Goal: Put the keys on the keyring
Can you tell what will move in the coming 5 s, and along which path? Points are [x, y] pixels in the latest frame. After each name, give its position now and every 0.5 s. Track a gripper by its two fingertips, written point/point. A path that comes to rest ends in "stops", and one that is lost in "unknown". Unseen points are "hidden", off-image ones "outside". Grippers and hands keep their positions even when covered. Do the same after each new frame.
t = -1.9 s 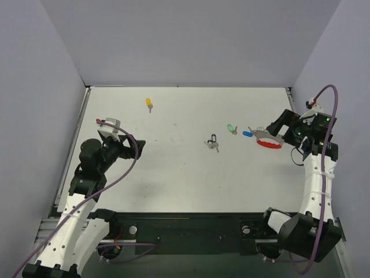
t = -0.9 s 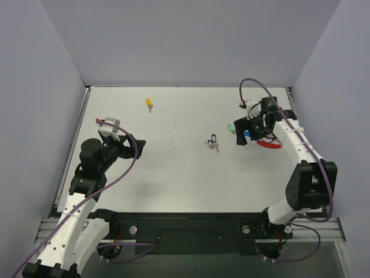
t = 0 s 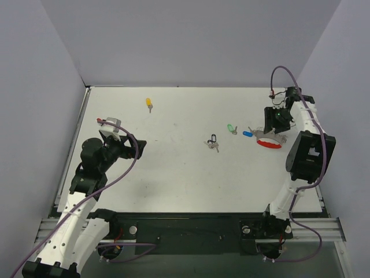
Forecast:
silver key with keyring: [210, 145] [210, 145] [210, 145] [210, 145] [210, 145] [210, 145] [217, 165] [218, 180] [219, 189] stops
robot's left gripper: [128, 137]/[145, 141] [127, 137]/[145, 141] [127, 138]/[145, 141] [127, 137]/[145, 141] [127, 137]/[145, 141] [129, 137]/[146, 141] [166, 151]/[173, 162] [203, 180]/[205, 185] [209, 183]/[211, 188] [213, 185]/[214, 188] [215, 183]/[216, 186]
robot's right gripper: [265, 133]/[274, 133] [214, 140]/[220, 136] [216, 146]/[220, 144] [212, 146]/[216, 144] [212, 149]/[215, 147] [214, 149]/[215, 148] [221, 162]/[221, 161] [219, 183]/[219, 182] stops

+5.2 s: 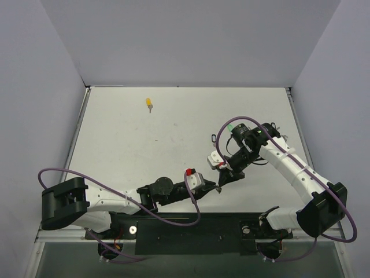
silver key with keyring: [219, 189] [219, 188] [219, 188] [218, 187] [218, 187] [217, 186] [215, 185] [212, 184] [209, 184] [208, 188] hidden
robot's left gripper: [215, 184]/[216, 186] [216, 185]/[217, 187] [216, 184]/[217, 187] [217, 182]/[218, 185] [217, 182]/[217, 183] [216, 182]/[217, 183] [217, 183]/[217, 183] [210, 181]/[210, 181] [210, 183]/[210, 183] [207, 183]/[207, 183] [206, 182]/[206, 182]
robot's right gripper: [220, 186]/[219, 184] [220, 185]/[219, 183] [220, 185]/[219, 183] [219, 185]/[218, 183] [219, 184]/[218, 182] [219, 184]/[218, 182] [219, 184]/[218, 182] [220, 187]/[216, 179] [216, 182]/[213, 174] [211, 180]/[209, 174] [209, 180]/[208, 176]

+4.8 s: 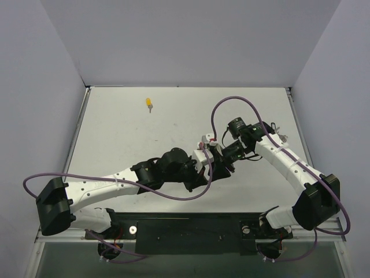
silver key with keyring: hidden [206, 186] [207, 180] [207, 180] [207, 180] [209, 179] [210, 178] [210, 182] [211, 186] stops
robot's left gripper: [207, 182]/[207, 182] [205, 182]/[205, 182] [205, 179]/[205, 179] [206, 177]/[206, 177] [206, 178]/[206, 178] [206, 178]/[206, 178] [193, 175]/[197, 182] [198, 176]/[200, 181] [206, 182]/[207, 188] [207, 180]/[209, 185] [209, 181]/[210, 184]
robot's right gripper: [210, 180]/[208, 176] [208, 181]/[207, 177] [209, 179]/[208, 173] [209, 180]/[208, 175] [209, 179]/[208, 176] [209, 179]/[208, 178] [211, 175]/[210, 174] [214, 185]/[213, 183] stops

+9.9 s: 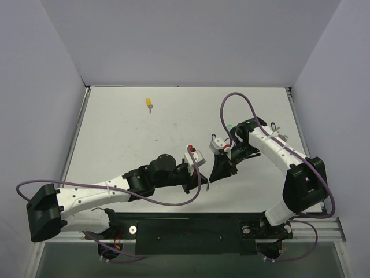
robot's left gripper: [207, 180]/[207, 180] [207, 180]/[207, 180] [206, 180]/[206, 180] [194, 182]/[196, 186] [198, 178]/[201, 187] [205, 175]/[207, 182] [207, 175]/[209, 180] [208, 177]/[210, 181] [209, 178]/[210, 180] [209, 178]/[209, 178] [205, 175]/[205, 175]

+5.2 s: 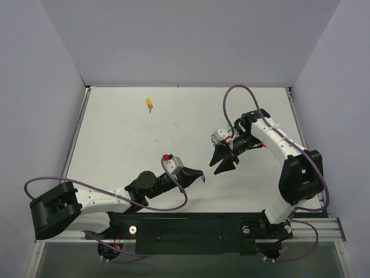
silver key with keyring: [203, 178] [202, 176] [201, 173] [200, 170] [201, 171] [202, 172] [200, 171] [201, 173] [208, 180] [209, 181] [211, 182]
robot's left gripper: [202, 172]/[202, 172] [195, 160]/[195, 160] [199, 163]/[199, 163] [199, 163]/[199, 163] [200, 164]/[200, 164] [201, 165]/[201, 165] [201, 165]/[201, 165] [199, 163]/[202, 167] [195, 168]/[198, 175] [204, 181]/[205, 184] [209, 179]/[210, 182]
robot's right gripper: [214, 173]/[210, 166] [218, 160]/[219, 151] [204, 158]/[204, 150] [203, 168]/[202, 158] [204, 171]/[202, 164] [203, 170]/[202, 166] [203, 170]/[202, 168] [204, 171]/[204, 170] [212, 179]/[211, 178] stops

